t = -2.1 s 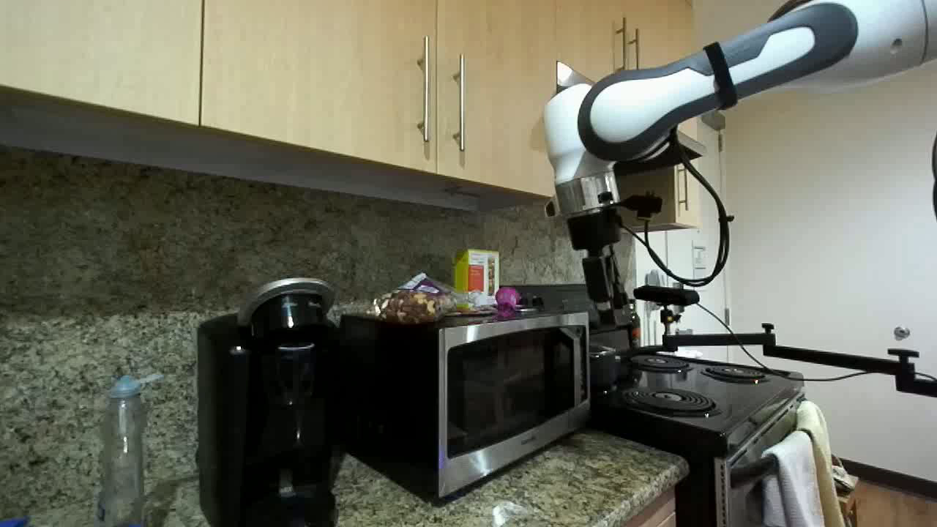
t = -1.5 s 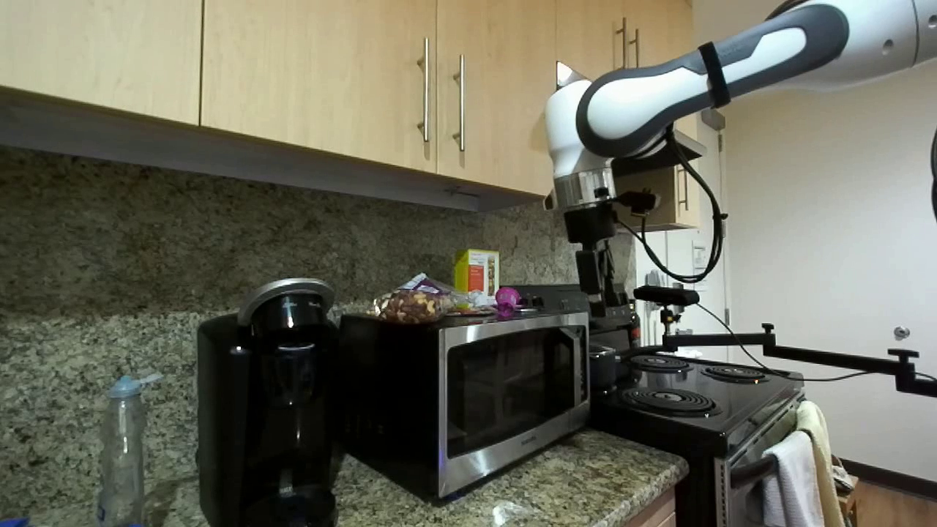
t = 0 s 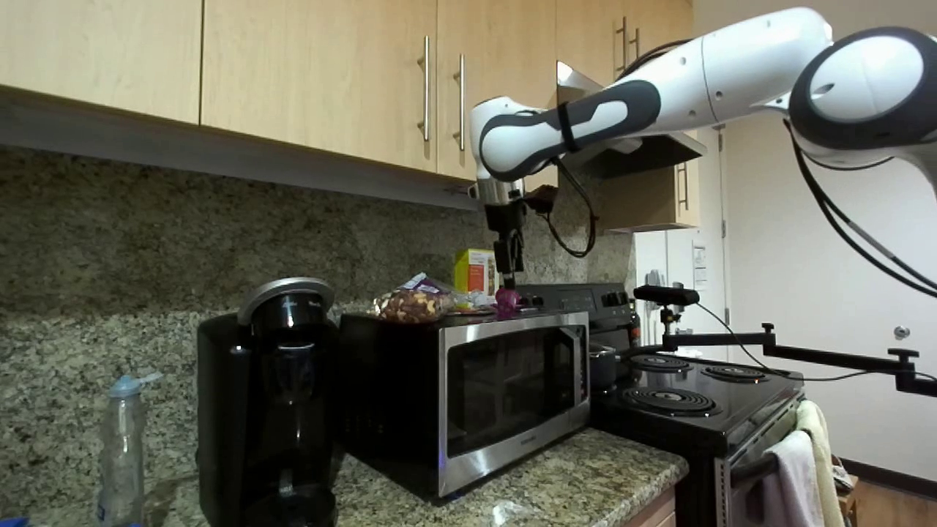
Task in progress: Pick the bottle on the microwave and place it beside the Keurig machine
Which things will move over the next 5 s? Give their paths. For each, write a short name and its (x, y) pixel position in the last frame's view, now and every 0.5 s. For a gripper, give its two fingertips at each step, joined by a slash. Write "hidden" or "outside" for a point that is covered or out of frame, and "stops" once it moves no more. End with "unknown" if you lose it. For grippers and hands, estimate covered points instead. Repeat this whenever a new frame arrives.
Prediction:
small pink bottle: (507, 299) (507, 299) (507, 299) (497, 286) (486, 271) (490, 280) (495, 292) (501, 303) stops
gripper: (520, 272)/(511, 289) (509, 288)/(503, 305) (510, 301)/(507, 310) (503, 285)/(501, 291) (487, 273)/(486, 280) (501, 288)/(500, 301) (504, 272)/(499, 296) (506, 274)/(502, 293) (494, 263)/(492, 283) (484, 278)/(482, 296) (485, 293)/(483, 308)

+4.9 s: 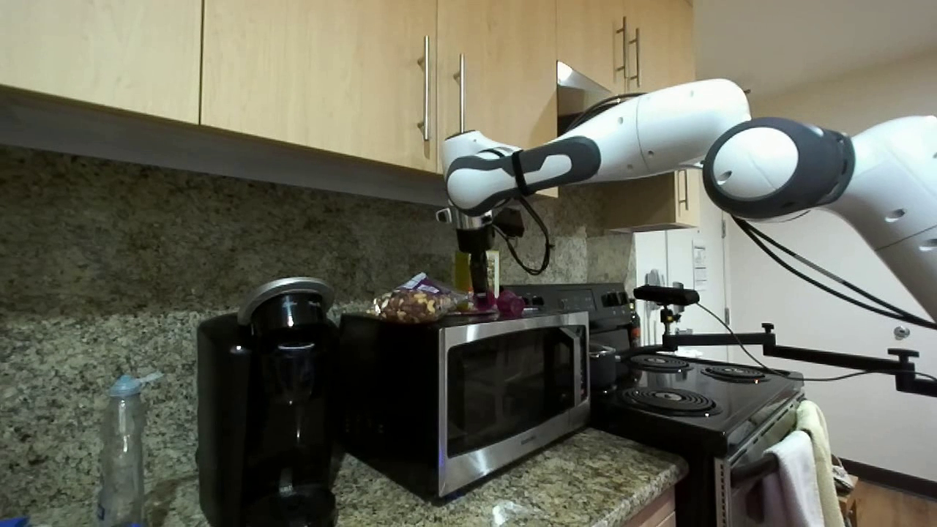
small pink bottle: (501, 303) (501, 303) (499, 300) (485, 277) (464, 263) (482, 265) (472, 274) (405, 328) (372, 379) (339, 430) (288, 496)
gripper: (486, 288)/(484, 305) (483, 303)/(482, 311) (483, 305)/(483, 309) (469, 280)/(466, 283) (443, 265)/(442, 270) (458, 266)/(458, 271) (451, 272)/(451, 276) (369, 335)/(370, 342) (334, 408)/(337, 416) (300, 433)/(304, 443) (238, 495)/(242, 511)

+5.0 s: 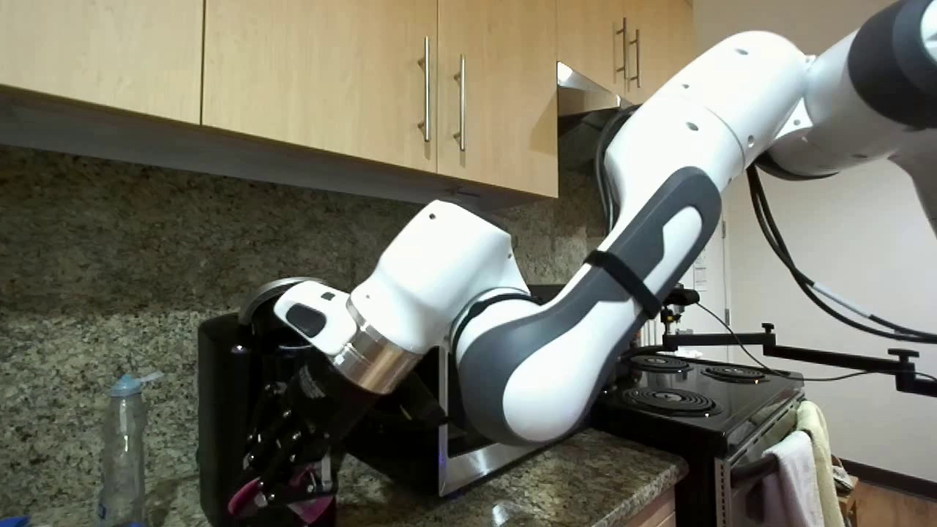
small pink bottle: (288, 496) (276, 524) (239, 508) (182, 482) hidden hidden hidden hidden hidden hidden hidden
gripper: (238, 495)/(242, 511) outside (192, 501)/(194, 518) (129, 477)/(126, 494) outside outside outside outside outside outside outside

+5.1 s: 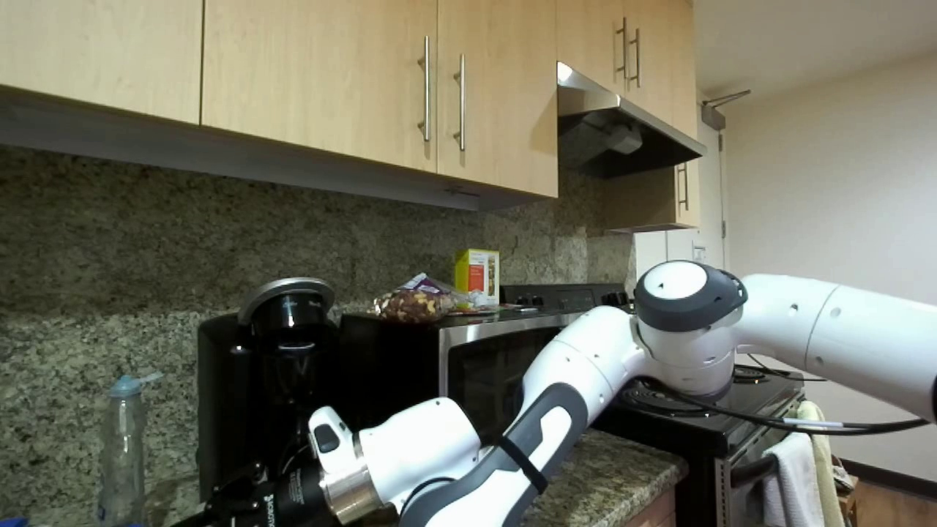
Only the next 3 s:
gripper: outside (206, 486)/outside (215, 454)/outside (209, 454)/outside (226, 430)/(248, 515) (229, 403)/(267, 503) (252, 404)/(288, 497)

